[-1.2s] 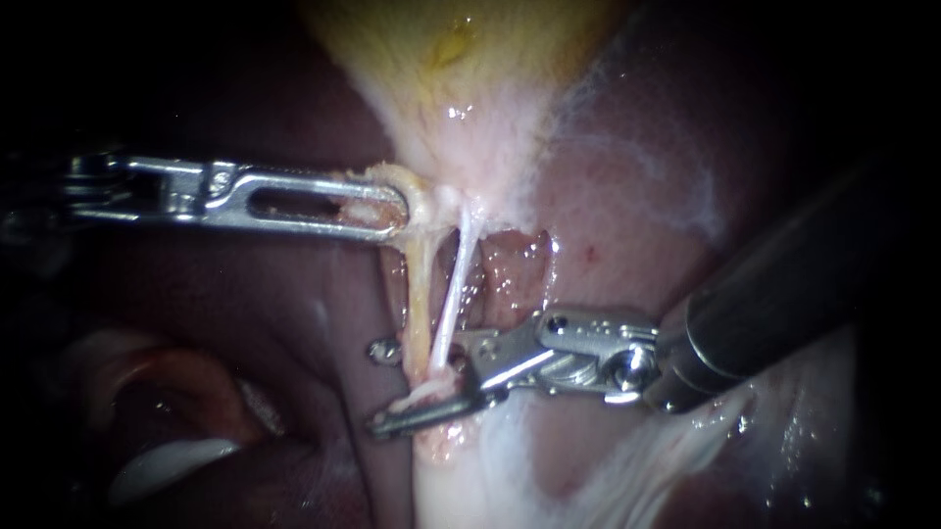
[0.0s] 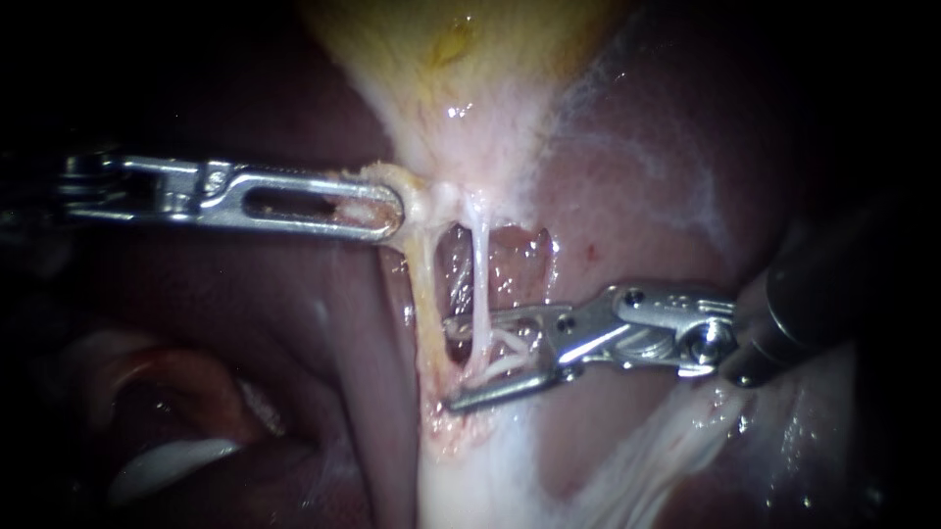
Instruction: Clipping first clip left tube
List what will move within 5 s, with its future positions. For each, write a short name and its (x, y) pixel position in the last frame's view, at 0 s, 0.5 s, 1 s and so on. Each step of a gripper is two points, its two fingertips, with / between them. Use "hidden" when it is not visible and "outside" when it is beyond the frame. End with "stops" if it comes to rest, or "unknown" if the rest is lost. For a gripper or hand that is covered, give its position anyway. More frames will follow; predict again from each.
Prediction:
white surgical clip: (493, 351) (519, 348) (545, 345) (545, 359) (534, 361) (501, 356) (469, 365) (436, 374) (418, 375) (410, 371) (402, 367)
right gripper: (445, 326)/(445, 407) (471, 322)/(473, 402) (497, 317)/(501, 397) (498, 331)/(501, 413) (484, 331)/(485, 416) (451, 326)/(451, 407) (418, 335)/(417, 416) (385, 343)/(383, 424) (367, 350)/(365, 419) (359, 355)/(359, 404) (352, 361)/(353, 389)

